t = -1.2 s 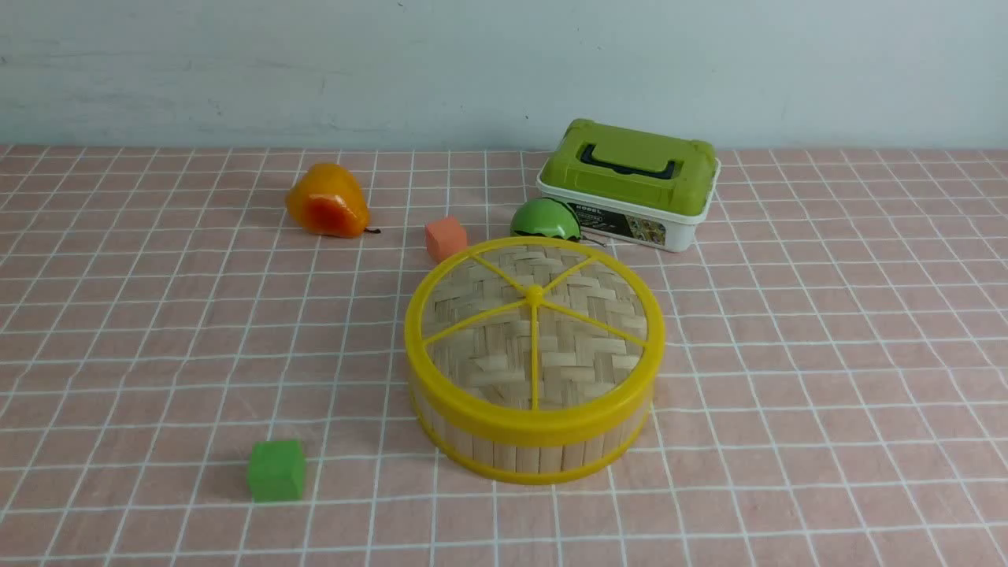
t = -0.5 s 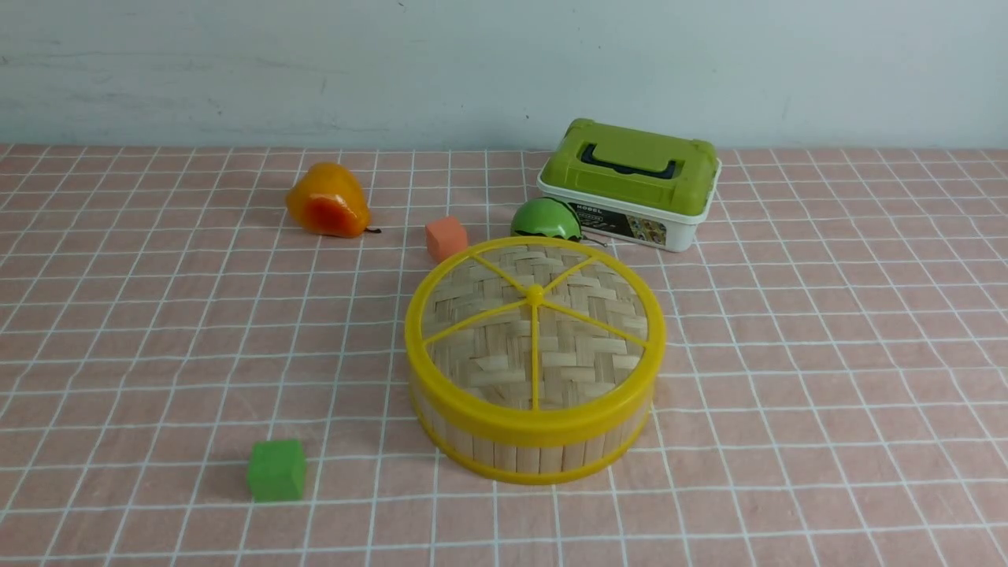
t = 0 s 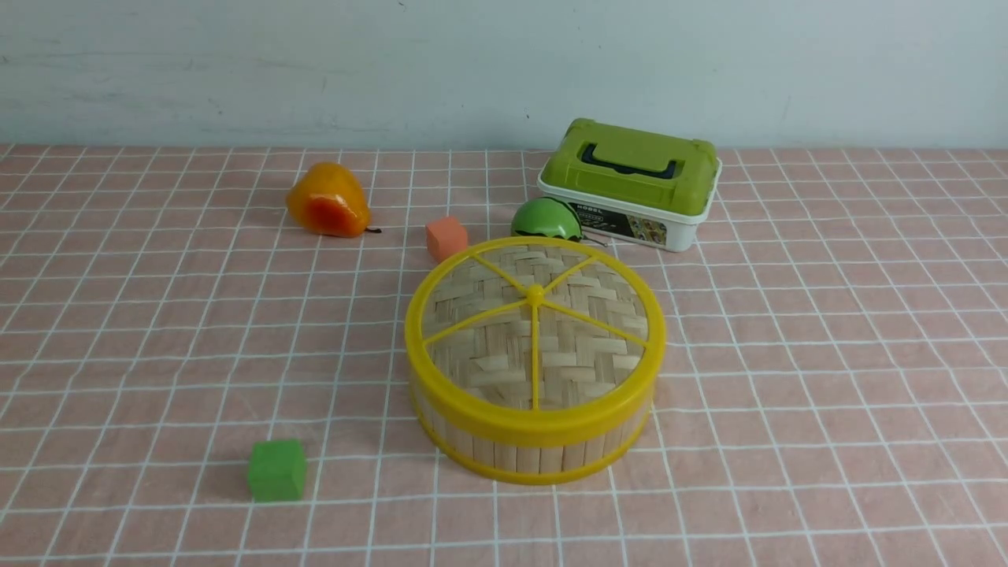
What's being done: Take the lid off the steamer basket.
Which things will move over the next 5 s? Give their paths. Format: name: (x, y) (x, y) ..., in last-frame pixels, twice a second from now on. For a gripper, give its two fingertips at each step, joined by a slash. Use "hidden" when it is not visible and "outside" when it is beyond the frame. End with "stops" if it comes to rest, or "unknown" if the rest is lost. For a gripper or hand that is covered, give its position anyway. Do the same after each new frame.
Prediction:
yellow-rimmed woven steamer lid: (535, 331) (535, 331) (535, 331) (535, 331) (535, 331) (535, 331) (575, 339) (672, 358) (770, 377) (828, 389) (825, 390)
robot's right gripper: outside outside outside (801, 262)/(804, 260) (586, 262)/(614, 247) (509, 303)/(545, 286) (543, 284)/(552, 279) (853, 161)/(866, 158) (838, 339)/(849, 337) (820, 355)/(835, 354) (892, 211)/(940, 205)

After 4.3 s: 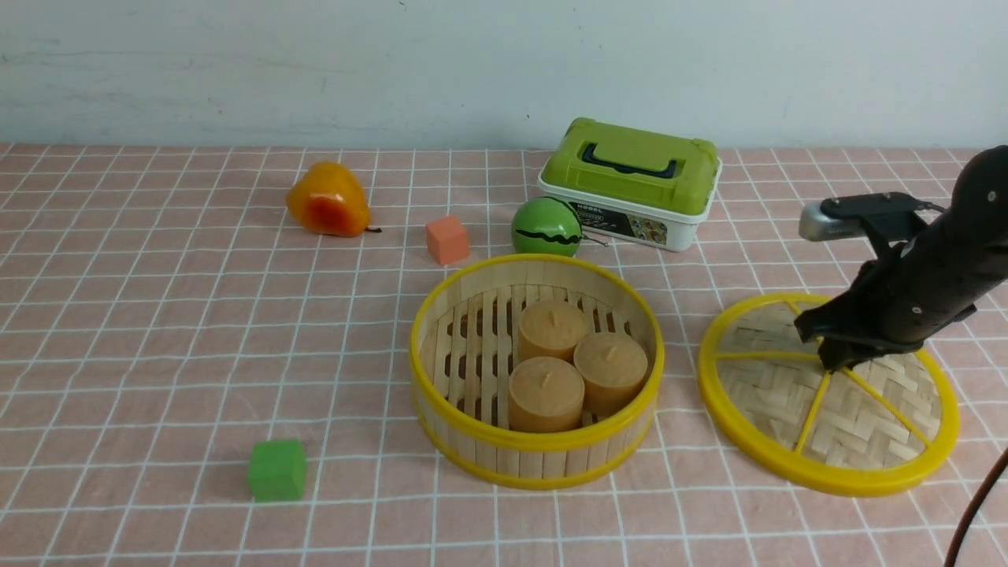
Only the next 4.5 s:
robot's right gripper: (827, 356)/(837, 355) (824, 309)/(862, 306) outside outside outside outside outside stops

